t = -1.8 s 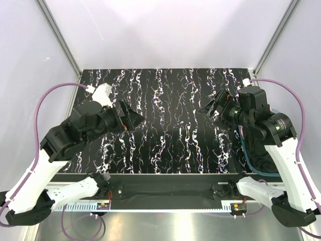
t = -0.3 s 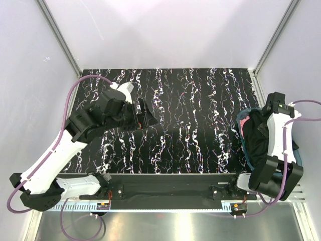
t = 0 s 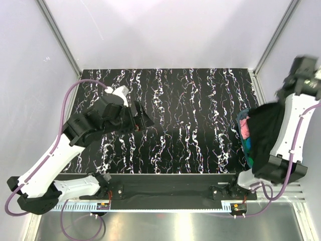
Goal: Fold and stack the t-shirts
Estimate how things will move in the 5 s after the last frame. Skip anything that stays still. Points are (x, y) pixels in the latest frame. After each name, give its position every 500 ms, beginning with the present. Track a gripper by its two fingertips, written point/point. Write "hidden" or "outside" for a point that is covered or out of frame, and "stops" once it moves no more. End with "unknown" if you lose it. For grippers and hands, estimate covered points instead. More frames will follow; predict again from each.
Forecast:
black t-shirt: (270, 133) (212, 94) (155, 130) (150, 133) (151, 133) (160, 126) (169, 126) (173, 127) (172, 125) (167, 116) (164, 103)
left gripper: (154, 124)/(152, 122) (129, 111)/(130, 109) (125, 122)/(127, 119) (113, 138)/(121, 127) (113, 144)/(121, 134) (112, 121)/(115, 117) (113, 134)/(115, 131) (113, 152)/(120, 144) (111, 140)/(118, 130) (108, 115)/(112, 109) (105, 93)/(107, 90)
right gripper: (277, 100)/(280, 102) (211, 72)/(213, 74) (178, 127)/(187, 131) (184, 119)/(192, 124) (177, 119)/(186, 122) (195, 112)/(199, 114) (200, 117)/(208, 121) (189, 103)/(200, 107) (187, 91)/(195, 95) (196, 80)/(200, 83) (206, 64)/(208, 67)

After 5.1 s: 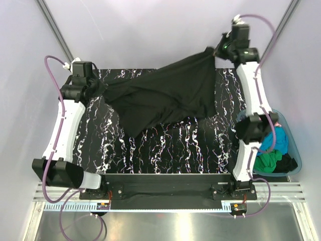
black t-shirt: (167, 95) (158, 99) (166, 129) (167, 130) (167, 130) (167, 130) (168, 131) (168, 131) (168, 131) (167, 130) (165, 129)
left gripper: (105, 90)/(107, 87) (101, 107)/(103, 104) (120, 157)/(125, 151) (118, 135)/(125, 129) (117, 114)/(127, 108) (125, 130)/(128, 127) (119, 120)/(126, 116) (119, 118)/(128, 113) (121, 115)/(127, 112) (123, 107)/(125, 105) (121, 95)/(123, 93)
right gripper: (213, 51)/(214, 54) (230, 84)/(231, 87) (215, 144)/(219, 149) (212, 124)/(218, 130) (208, 105)/(217, 112) (209, 118)/(217, 124) (210, 118)/(218, 123) (210, 115)/(217, 120) (209, 111)/(217, 116) (212, 103)/(219, 109) (215, 99)/(222, 105)

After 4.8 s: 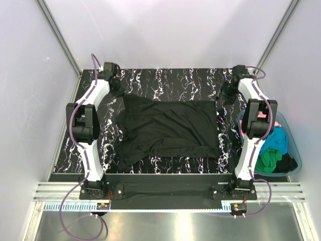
black t-shirt: (165, 129) (164, 128) (164, 128) (164, 127) (163, 126) (163, 125) (162, 125) (162, 125) (161, 95) (157, 69) (162, 81)
left gripper: (122, 96)/(124, 94) (118, 93)/(121, 91) (118, 93)/(121, 91) (118, 90)/(120, 88) (117, 88)/(119, 87) (115, 87)/(118, 85) (116, 86)/(118, 84) (117, 87)/(120, 85) (103, 63)/(104, 60) (83, 47)/(83, 43) (78, 46)/(77, 42)
right gripper: (216, 99)/(223, 105) (214, 99)/(220, 105) (210, 97)/(217, 101) (212, 95)/(215, 97) (210, 91)/(215, 93) (209, 86)/(215, 90) (206, 91)/(211, 94) (205, 92)/(208, 94) (217, 61)/(219, 63) (231, 42)/(233, 45) (236, 41)/(238, 45)

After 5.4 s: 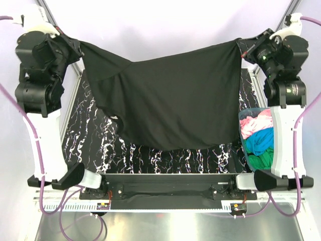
black t-shirt: (170, 97) (161, 80) (153, 97) (158, 151) (160, 139) (163, 126) (163, 113) (163, 107) stops
left gripper: (81, 46)/(80, 42) (71, 40)/(70, 36) (27, 76)/(26, 72) (15, 97)/(13, 93) (58, 86)/(58, 83) (101, 74)/(102, 72) (120, 67)/(122, 65) (120, 66)/(122, 64) (123, 71)/(126, 69) (126, 75)/(128, 73) (126, 75)/(129, 73)
right gripper: (237, 40)/(239, 44) (246, 30)/(248, 33) (268, 76)/(269, 80) (285, 96)/(284, 100) (253, 87)/(254, 90) (221, 77)/(223, 80) (205, 69)/(208, 72) (205, 71)/(211, 76) (211, 90)/(218, 96) (216, 104)/(222, 109) (218, 106)/(222, 110)

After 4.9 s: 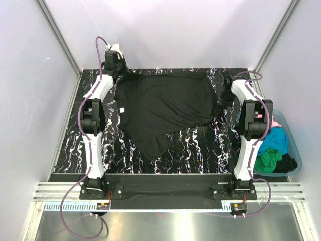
right gripper: (217, 104)/(222, 109) (220, 113)/(223, 115) (219, 104)/(227, 110) (216, 106)/(224, 112) (217, 110)/(225, 114) (216, 111)/(223, 115) (220, 114)/(225, 117) (224, 118)/(228, 119) (225, 118)/(229, 120) (222, 109)/(228, 114) (217, 104)/(224, 109)

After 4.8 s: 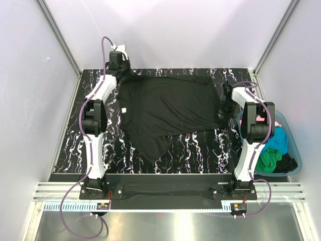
black t-shirt: (167, 110) (167, 110) (167, 110) (167, 110) (167, 110) (169, 112) (171, 113) (172, 115) stops
left gripper: (130, 76)/(133, 74) (130, 74)/(132, 72) (130, 74)/(133, 72) (131, 75)/(134, 73) (131, 76)/(134, 74) (129, 80)/(131, 78) (127, 87)/(130, 85) (128, 95)/(130, 94) (126, 101)/(129, 100) (125, 107)/(127, 105) (127, 113)/(130, 111)
right gripper: (219, 116)/(226, 120) (214, 90)/(221, 96) (208, 78)/(215, 85) (207, 78)/(213, 85) (204, 78)/(210, 84) (212, 77)/(215, 81) (215, 79)/(217, 82) (215, 82)/(217, 84) (216, 83)/(218, 86) (218, 85)/(220, 87) (218, 90)/(221, 92)

